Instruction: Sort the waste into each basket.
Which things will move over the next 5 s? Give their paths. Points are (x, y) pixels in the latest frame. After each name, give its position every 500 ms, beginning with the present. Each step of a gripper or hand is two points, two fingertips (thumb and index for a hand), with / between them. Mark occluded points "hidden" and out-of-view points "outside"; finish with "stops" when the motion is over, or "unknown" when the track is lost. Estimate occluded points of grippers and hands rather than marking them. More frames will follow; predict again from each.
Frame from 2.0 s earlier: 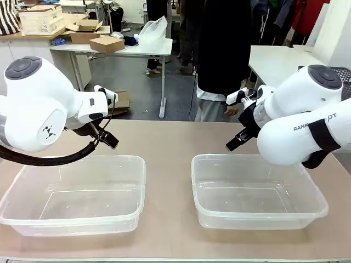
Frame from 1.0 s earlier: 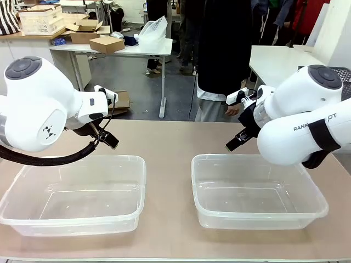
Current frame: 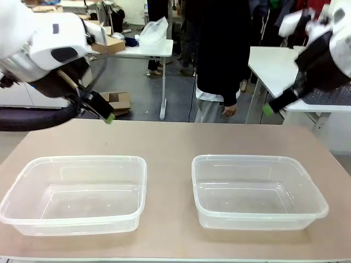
dark gray perforated basket: (326, 87) (323, 87) (320, 88) (318, 88) (289, 98) (292, 122) (301, 136) stops
crushed red can: hidden hidden hidden hidden (276, 108) (301, 131) (317, 148) (315, 149) (314, 150) (314, 150) hidden
crushed black can: hidden hidden hidden hidden (287, 97) (298, 115) (304, 128) (303, 130) (302, 131) hidden hidden
clear plastic bottle with purple label: hidden hidden hidden (321, 82) (283, 88) (279, 110) (286, 124) (285, 125) (284, 126) hidden hidden
hand on the left: (235, 112)/(227, 116) (257, 100)/(251, 107) (279, 89)/(275, 97) (301, 77)/(299, 88) (278, 81)/(279, 94) (238, 96)/(239, 107) (219, 103)/(218, 112) (221, 101)/(220, 110) (237, 107)/(238, 116) (296, 134)/(302, 147) outside
hand on the right: outside outside outside (340, 79)/(347, 77) (298, 82)/(304, 84) (281, 96)/(287, 100) (282, 100)/(287, 105) (283, 91)/(286, 98) (289, 95)/(292, 104) (308, 137)/(319, 146) outside
robot's left gripper: (108, 119)/(81, 104) (106, 118)/(79, 104) (72, 64)/(59, 82) (59, 58)/(52, 90) (61, 53)/(55, 85) (60, 54)/(53, 87) (60, 54)/(53, 86) (60, 53)/(53, 86) (60, 57)/(52, 88) (1, 112)/outside outside
robot's right gripper: (288, 95)/(264, 109) (286, 107)/(264, 116) (337, 124)/(327, 103) outside (350, 114)/outside outside outside outside outside (251, 146)/(235, 118) (210, 178)/(186, 159)

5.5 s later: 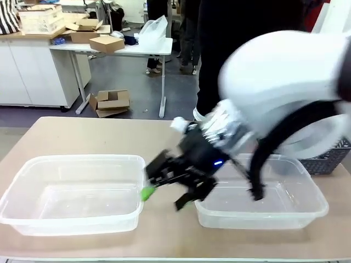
large clear plastic tub: (75, 195) (75, 195) (75, 195) (75, 195) (75, 195) (75, 195) (74, 194) (72, 192) (70, 190) (71, 173) (76, 135)
crushed red can: hidden hidden hidden hidden hidden hidden hidden hidden (310, 146) (306, 141) (300, 137)
hand on the right: outside outside outside outside outside outside outside outside outside (299, 121)/(306, 132) (293, 116)/(300, 132)
robot's left gripper: outside outside outside (8, 162)/outside (27, 167)/outside (30, 185)/outside (18, 192)/(12, 192) (20, 188)/(14, 188) (20, 186)/(19, 186) (18, 173)/(16, 173) (14, 119)/(12, 119)
robot's right gripper: (180, 208)/(148, 195) (150, 197)/(117, 190) (155, 195)/(123, 188) (154, 191)/(123, 184) (153, 195)/(122, 189) (153, 193)/(121, 187) (150, 193)/(128, 188) (141, 195)/(134, 194) (137, 193)/(136, 193) (146, 177)/(145, 176) (155, 134)/(153, 133)

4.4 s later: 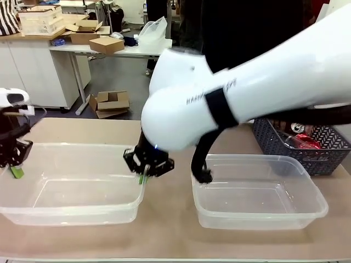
large clear plastic tub: (70, 184) (76, 133) (77, 144) (143, 138) (173, 138) (192, 138) stops
crushed red can: (307, 142) (301, 137) (299, 136) (300, 135) (302, 135) (304, 131) (306, 116) (276, 85) (195, 74) (186, 127) (182, 140)
crushed black can: (291, 127) (288, 134) (287, 135) (287, 135) hidden hidden (295, 136) (297, 133) (299, 130) (298, 124) (288, 90)
crushed red can: (301, 146) (302, 145) (302, 145) (301, 145) hidden hidden hidden (288, 128) (285, 130) (284, 131) (286, 128)
hand on the left: (293, 122)/(287, 130) (299, 122)/(295, 133) (294, 119)/(291, 130) (291, 122)/(291, 130) (294, 120)/(293, 130) (298, 119)/(297, 129) (301, 110)/(302, 120) (272, 78)/(270, 92) (195, 53)/(185, 89) (221, 73)/(216, 88) (255, 66)/(251, 80)
hand on the right: (301, 122)/(307, 132) (293, 116)/(301, 131) (291, 116)/(297, 135) (303, 123)/(311, 139) (303, 119)/(313, 132) (304, 114)/(316, 124) (306, 106)/(317, 113) (307, 98)/(314, 103) outside (296, 110)/(302, 118) outside
robot's left gripper: (19, 178)/(17, 178) (17, 126)/(14, 127) (18, 136)/(16, 136) (76, 135)/(74, 135) (132, 124)/(131, 125) (130, 130)/(128, 130) stops
robot's right gripper: (143, 184)/(141, 184) (158, 136)/(157, 135) (156, 148)/(154, 148) (210, 132)/(208, 131) (260, 135)/(258, 134) (255, 138)/(254, 138) stops

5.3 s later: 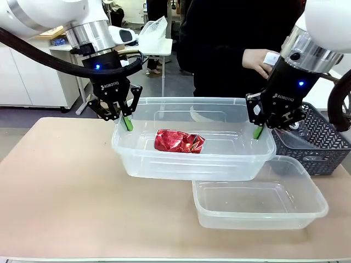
large clear plastic tub: (193, 139) (193, 139) (193, 139) (193, 139) (193, 139) (193, 139) (193, 139) (193, 139) (193, 139) (192, 133) (189, 119)
crushed red can: (179, 142) (178, 143) (176, 145) (175, 145) (175, 145) (175, 145) (172, 147) (168, 150) (168, 151) (168, 145) (167, 129)
crushed black can: (281, 65) (216, 57) (195, 121) (193, 138) (192, 139) (192, 139) (190, 140) (186, 141) (185, 141) (184, 136) (182, 121)
crushed red can: (288, 126) (295, 130) (300, 132) (307, 116) (299, 94) (223, 67) (216, 117) (223, 138) (224, 143) (222, 137) (218, 122)
hand on the left: (277, 57)/(273, 74) (212, 45)/(201, 67) (194, 91)/(188, 109) (218, 89)/(215, 102) (238, 71)/(236, 81) (211, 52)/(207, 69) (212, 86)/(208, 103) (209, 87)/(204, 96) (194, 93)/(191, 103) (180, 84)/(182, 98) (169, 76)/(174, 96)
hand on the right: outside outside (303, 115)/(315, 121) (309, 101)/(321, 108) (315, 88)/(326, 96) outside outside outside (254, 89)/(259, 95) (245, 87)/(249, 98) (239, 79)/(237, 97)
robot's left gripper: (131, 130)/(129, 130) (131, 130)/(129, 130) (131, 130)/(129, 130) (131, 130)/(129, 130) (131, 130)/(129, 130) (131, 130)/(129, 130) (131, 130)/(129, 130) (131, 130)/(129, 130) (131, 130)/(129, 130) (131, 130)/(129, 130) (130, 112)/(128, 113)
robot's right gripper: (257, 138)/(255, 137) (257, 138)/(255, 137) (257, 138)/(255, 137) (257, 138)/(255, 137) (257, 138)/(255, 137) (257, 138)/(255, 137) (257, 138)/(255, 137) (257, 138)/(255, 137) (257, 138)/(255, 137) (257, 138)/(255, 137) (246, 115)/(244, 115)

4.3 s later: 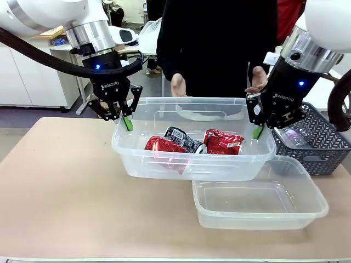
large clear plastic tub: (193, 139) (190, 124) (188, 110) (185, 96) (185, 96) (185, 96) (185, 98) (185, 101) (185, 101) (186, 99) (184, 102)
crushed red can: (168, 151) (167, 135) (166, 120) (166, 105) (165, 106) (165, 106) (165, 107) (165, 109) (165, 109) (166, 107) (165, 111)
crushed black can: (185, 141) (183, 127) (181, 112) (178, 98) (178, 98) (178, 98) (178, 100) (177, 102) (177, 102) (179, 101) (176, 104)
crushed red can: (224, 143) (220, 128) (216, 113) (212, 98) (209, 101) (209, 101) (209, 103) (208, 106) (207, 106) (209, 105) (205, 107)
hand on the left: (185, 88)/(185, 99) (173, 80)/(177, 97) (162, 72)/(169, 94) (150, 64)/(161, 91) (150, 64)/(162, 93) (150, 64)/(162, 93) (152, 70)/(162, 95) (154, 78)/(161, 97) (153, 78)/(161, 97) (155, 77)/(163, 96) (150, 80)/(159, 99)
hand on the right: (247, 90)/(253, 99) (241, 83)/(241, 98) (236, 75)/(229, 97) (230, 67)/(217, 96) (230, 67)/(216, 96) (230, 67)/(216, 96) (228, 73)/(215, 98) (225, 81)/(213, 100) (224, 81)/(212, 100) (225, 80)/(213, 99) (219, 78)/(208, 101)
robot's left gripper: (131, 130)/(129, 130) (129, 127)/(127, 127) (136, 93)/(134, 94) (140, 90)/(138, 91) (139, 92)/(138, 92) (139, 92)/(138, 92) (149, 87)/(126, 92) (146, 88)/(127, 91) (147, 86)/(121, 90) stops
robot's right gripper: (257, 138)/(255, 137) (253, 133)/(251, 133) (237, 97)/(235, 97) (235, 98)/(234, 98) (235, 97)/(234, 97) (235, 97)/(234, 97) (247, 97)/(224, 92) (247, 96)/(227, 92) (252, 96)/(224, 90) stops

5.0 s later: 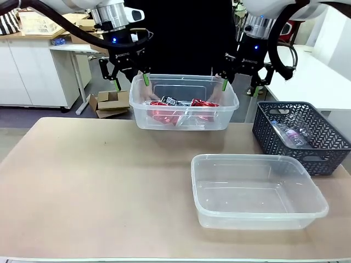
large clear plastic tub: (184, 102) (152, 95) (121, 89) (48, 121) (48, 134) (47, 138) stops
crushed red can: (165, 111) (148, 106) (132, 100) (49, 142) (54, 153) stops
crushed black can: (176, 104) (148, 95) (121, 85) (61, 124) (67, 135) stops
crushed red can: (205, 107) (167, 94) (129, 81) (67, 112) (66, 123) stops
hand on the left: (150, 80)/(159, 99) (121, 70)/(129, 85) (92, 59)/(100, 71) (44, 93)/(51, 107) (41, 102)/(47, 116) outside outside (293, 107)/(282, 121) (289, 123)/(279, 131) (289, 128)/(280, 135) (289, 131)/(282, 138)
hand on the right: (219, 78)/(208, 101) (196, 77)/(187, 103) (174, 76)/(166, 105) (197, 100)/(199, 111) (209, 101)/(206, 110) (218, 113)/(220, 119) (231, 113)/(233, 120) (293, 115)/(301, 124) (285, 112)/(297, 128) (281, 110)/(294, 128) (279, 108)/(291, 126)
robot's left gripper: (147, 86)/(121, 91) (149, 85)/(123, 90) (170, 91)/(139, 98) (206, 157)/(175, 158) (207, 149)/(176, 151) (211, 194)/(179, 193) (202, 209)/(170, 207) (205, 197)/(175, 198) (206, 192)/(176, 192) (195, 193)/(189, 193) (197, 190)/(191, 190)
robot's right gripper: (252, 96)/(224, 90) (251, 95)/(224, 89) (306, 104)/(272, 98) outside/(334, 162) outside/(335, 160) outside/(322, 171) (323, 178)/(294, 173) (314, 188)/(283, 183) (313, 193)/(282, 188) (300, 192)/(292, 190) (304, 187)/(297, 186)

